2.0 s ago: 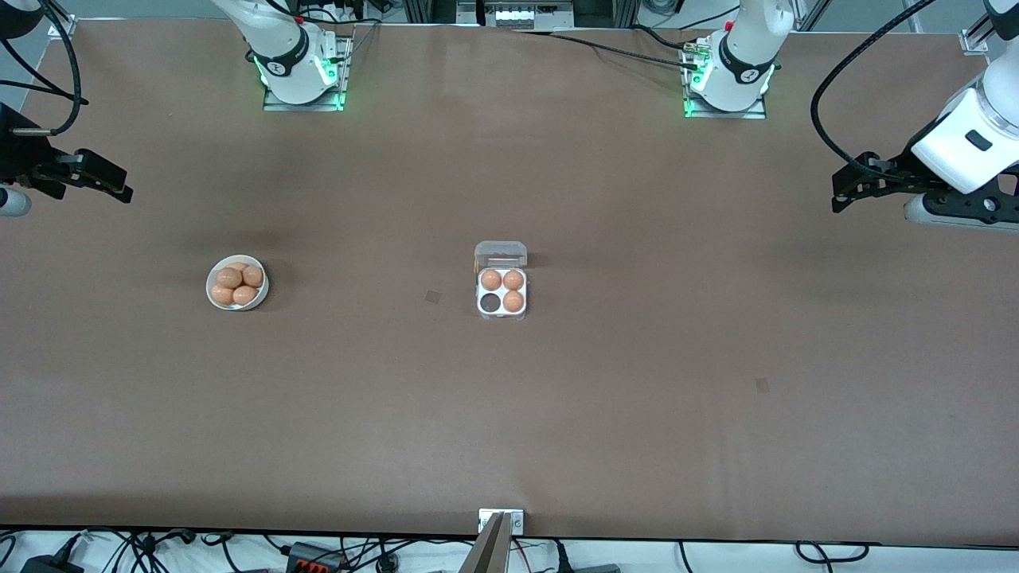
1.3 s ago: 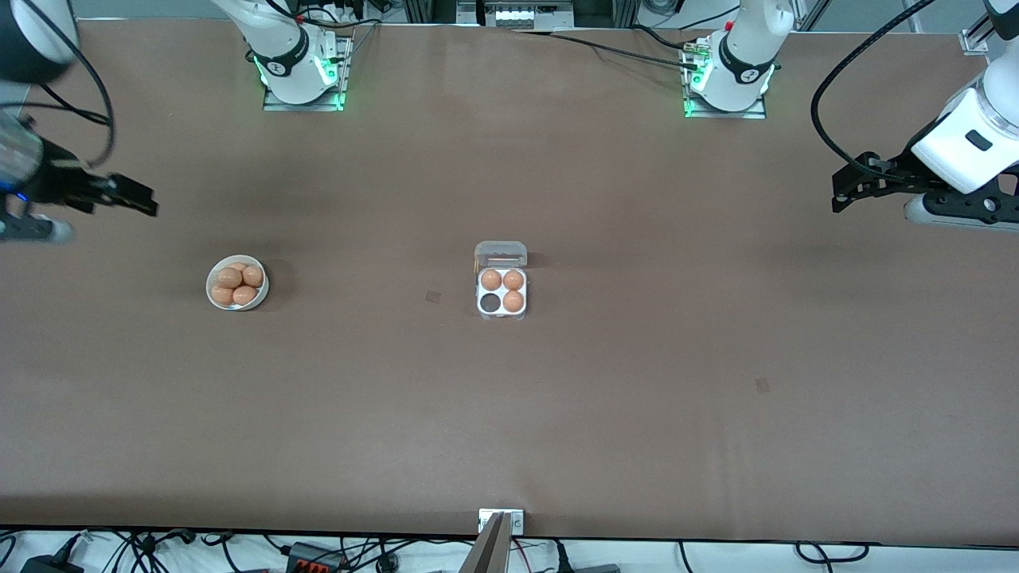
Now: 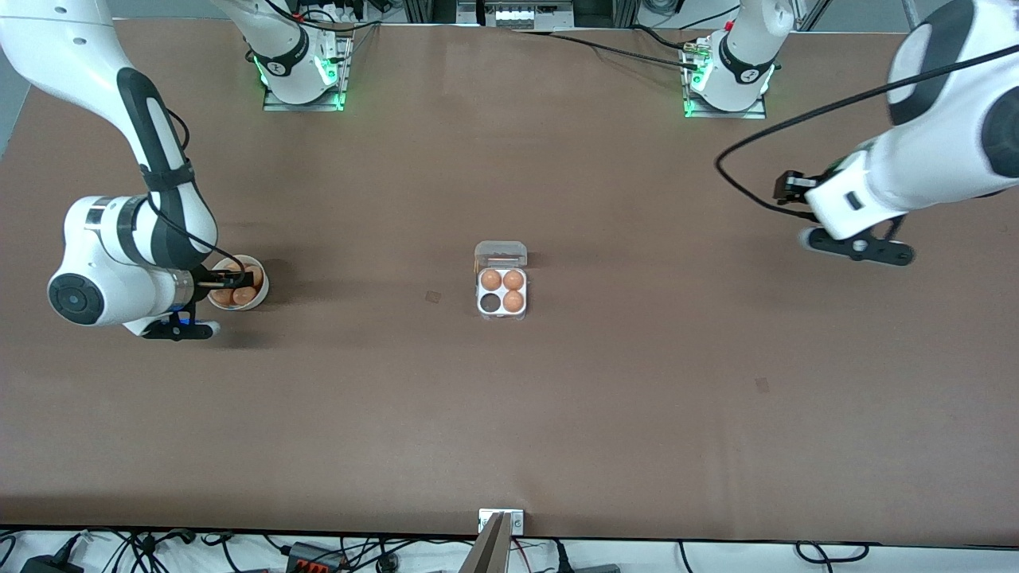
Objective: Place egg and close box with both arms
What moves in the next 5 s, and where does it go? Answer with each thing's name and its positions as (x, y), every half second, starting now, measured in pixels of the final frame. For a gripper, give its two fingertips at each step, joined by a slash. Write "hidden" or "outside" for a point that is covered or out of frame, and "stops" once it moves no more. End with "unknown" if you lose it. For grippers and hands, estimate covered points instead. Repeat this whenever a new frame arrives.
brown egg: (229, 279) (229, 279) (228, 280) (230, 285) (294, 305) (367, 302) (440, 300) (492, 298) stops
robot's left gripper: (780, 199)/(822, 207) (728, 215)/(730, 215) (716, 222)/(716, 223) (758, 228)/(758, 228) (769, 229)/(770, 229) (772, 231)/(773, 231) (773, 231)/(774, 231) (772, 231)/(773, 231) (772, 232)/(772, 232) (765, 227)/(766, 227) (678, 189)/(679, 189)
robot's right gripper: (204, 275)/(247, 275) (213, 274)/(244, 275) (219, 274)/(239, 274) (206, 278)/(227, 279) (282, 308)/(305, 303) (403, 315)/(425, 311) (459, 299)/(480, 297) (478, 298)/(498, 296) (470, 302)/(502, 299) (360, 299)/(412, 301) (186, 297)/(243, 302)

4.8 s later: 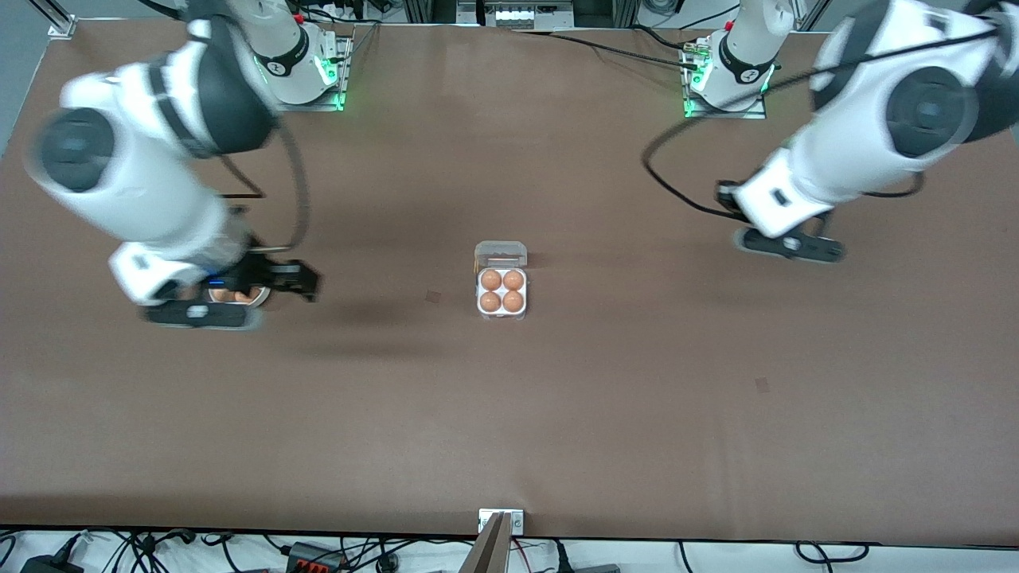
robot's left gripper: (734, 212)/(735, 212) (626, 178)/(627, 178) (544, 180)/(545, 180) (519, 210)/(520, 210) (508, 238)/(508, 238) (505, 281)/(506, 281) (522, 274)/(523, 274) (596, 232)/(598, 232) (626, 203)/(650, 211) (682, 235)/(740, 253) (760, 232)/(818, 250)
robot's right gripper: (254, 293)/(311, 296) (140, 301)/(197, 307) (50, 256)/(112, 262) (68, 218)/(128, 224) (65, 211)/(125, 217) (64, 213)/(124, 219) (64, 212)/(125, 217) stops

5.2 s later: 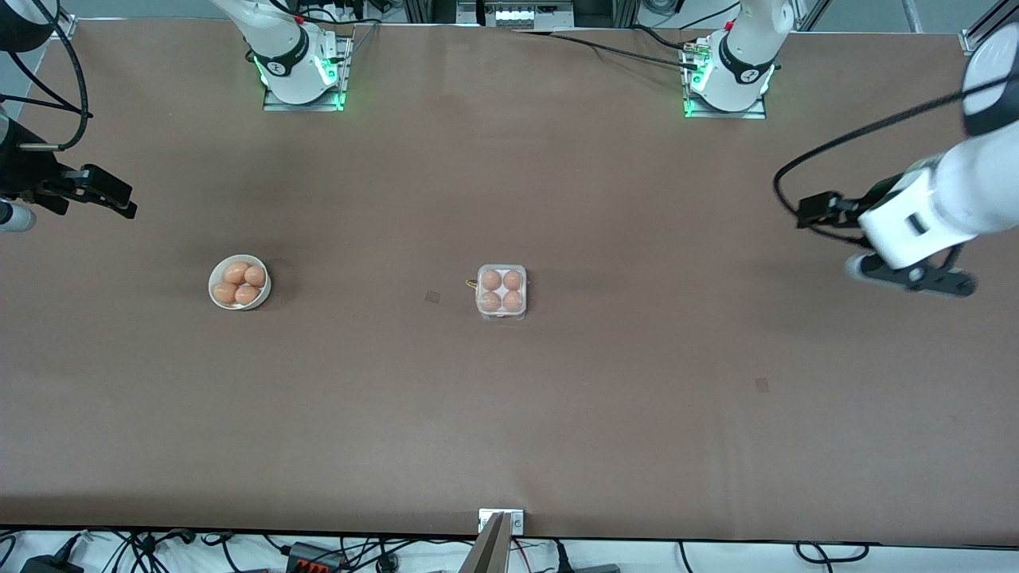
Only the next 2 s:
robot's left gripper: (803, 220)/(865, 232) (824, 172)/(894, 179) (817, 185)/(880, 191) (827, 196)/(894, 202) (823, 188)/(889, 193)

